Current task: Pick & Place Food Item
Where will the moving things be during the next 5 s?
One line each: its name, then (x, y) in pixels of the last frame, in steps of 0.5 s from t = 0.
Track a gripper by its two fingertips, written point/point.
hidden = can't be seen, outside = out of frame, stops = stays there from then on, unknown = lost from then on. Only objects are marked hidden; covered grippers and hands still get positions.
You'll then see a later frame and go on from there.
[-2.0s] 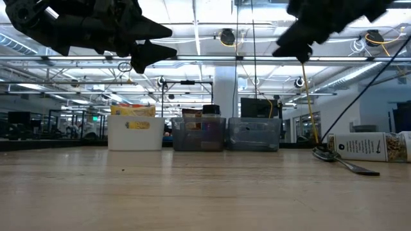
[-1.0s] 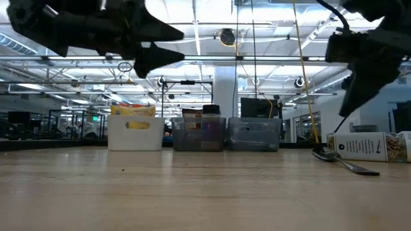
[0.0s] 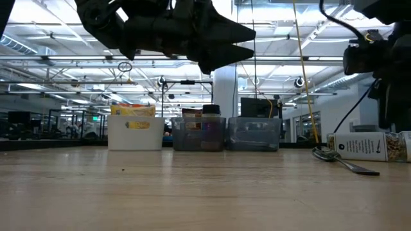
spice jar with white label and cap: (372, 147) (354, 146) (347, 146) (340, 141) (313, 112) (289, 83) (276, 72) (276, 72) (275, 73) (275, 73) (271, 63)
robot's left gripper: (252, 51)/(253, 34) (250, 58)/(250, 42) (249, 62)/(248, 48) (249, 63)/(249, 48) (243, 76)/(249, 56) (238, 84)/(247, 60) (253, 71)/(263, 47) (263, 80)/(273, 55) (263, 79)/(272, 58) (264, 77)/(272, 58) (263, 68)/(270, 51)
robot's right gripper: (390, 120)/(384, 125) (393, 137)/(386, 149) (370, 152)/(367, 157) (363, 154)/(361, 155) (330, 123)/(326, 125) (304, 96)/(298, 96) (288, 86)/(283, 86) (285, 87)/(281, 86) (283, 86)/(279, 84) (281, 82)/(276, 80) (289, 64)/(283, 67)

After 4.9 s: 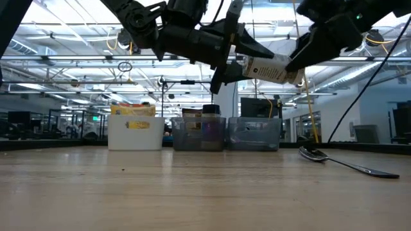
spice jar with white label and cap: (274, 69) (260, 42) hidden hidden hidden hidden hidden hidden hidden hidden hidden
robot's left gripper: (264, 72)/(271, 54) (251, 46)/(258, 31) (253, 7)/outside outside outside outside outside outside outside outside outside
robot's right gripper: (285, 70)/(279, 71) (300, 60)/(295, 69) (307, 21)/(296, 42) (286, 2)/(277, 22) outside/(274, 2) outside outside outside outside outside outside

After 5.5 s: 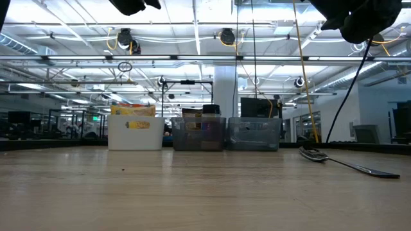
spice jar with white label and cap: hidden hidden hidden hidden (242, 15) (248, 33) (256, 39) (260, 54) (262, 47) (265, 38) (234, 56)
robot's left gripper: outside outside outside outside (239, 22)/(247, 14) (223, 33)/(228, 21) (233, 12)/(228, 19) outside (246, 8)/(233, 1) outside (228, 4)/outside
robot's right gripper: outside outside outside outside (240, 6)/(239, 15) (243, 34)/(242, 36) (257, 27)/(248, 37) (261, 44)/(248, 59) (263, 33)/(244, 52) (271, 18)/(248, 41) (225, 71)/(218, 75)

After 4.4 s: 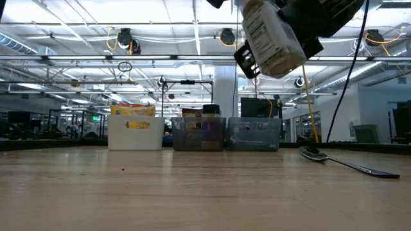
spice jar with white label and cap: (271, 35) (240, 52) (215, 64) (215, 54) (218, 55) (219, 56) (218, 56) (219, 57) stops
robot's left gripper: outside (233, 4)/outside (210, 32)/(221, 13) (209, 34)/(222, 20) (218, 41)/(232, 29) (213, 43)/(227, 36) (212, 44)/(224, 39) (207, 46)/(219, 43) (206, 51)/(219, 46) (208, 51)/(218, 46) (210, 50)/(219, 46)
robot's right gripper: (276, 14)/(252, 38) (233, 65)/(223, 73) (211, 63)/(211, 59) (210, 55)/(214, 50) (213, 58)/(217, 52) stops

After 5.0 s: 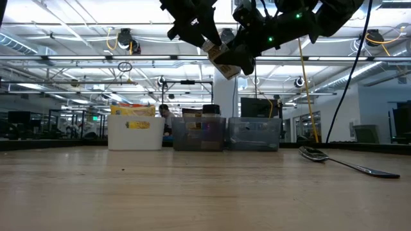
spice jar with white label and cap: (222, 58) (222, 59) (209, 63) (197, 68) (191, 74) (179, 83) (180, 83) (183, 98) (186, 109) (190, 118) (190, 123)
robot's left gripper: (210, 50)/(219, 46) (211, 50)/(220, 46) (206, 53)/(214, 51) (191, 56)/(197, 55) (184, 62)/(190, 61) (174, 72)/(178, 72) (177, 72)/(176, 72) (182, 86)/(178, 86) (186, 97)/(180, 98) (191, 105)/(185, 105) (189, 113)/(183, 113)
robot's right gripper: (214, 57)/(217, 49) (211, 58)/(217, 46) (212, 60)/(218, 48) (220, 62)/(226, 48) (244, 47)/(250, 41) (255, 50)/(258, 55) (263, 38)/(259, 52) (267, 35)/(261, 52) (270, 43)/(267, 57) (270, 48)/(267, 61) (270, 49)/(267, 62)

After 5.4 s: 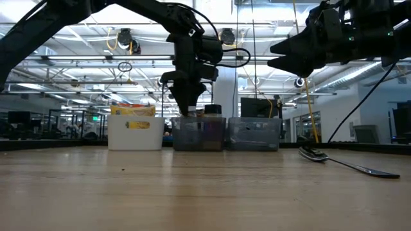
robot's left gripper: (190, 117)/(184, 116) (191, 118)/(183, 119) (196, 99)/(190, 100) (182, 59)/(182, 51) (159, 41)/(158, 26) (164, 58)/(165, 35) (177, 65)/(181, 39) (189, 116)/(201, 94) (227, 74)/(233, 48) (226, 87)/(230, 65) (222, 95)/(223, 74)
robot's right gripper: (270, 50)/(267, 63) (270, 50)/(267, 63) (270, 50)/(267, 63) (270, 51)/(267, 64) (271, 58)/(269, 73) (293, 79)/(290, 100) (286, 51)/(279, 73) (300, 116)/(287, 123) (308, 142)/(299, 146) (311, 145)/(306, 150) (286, 144)/(286, 144)

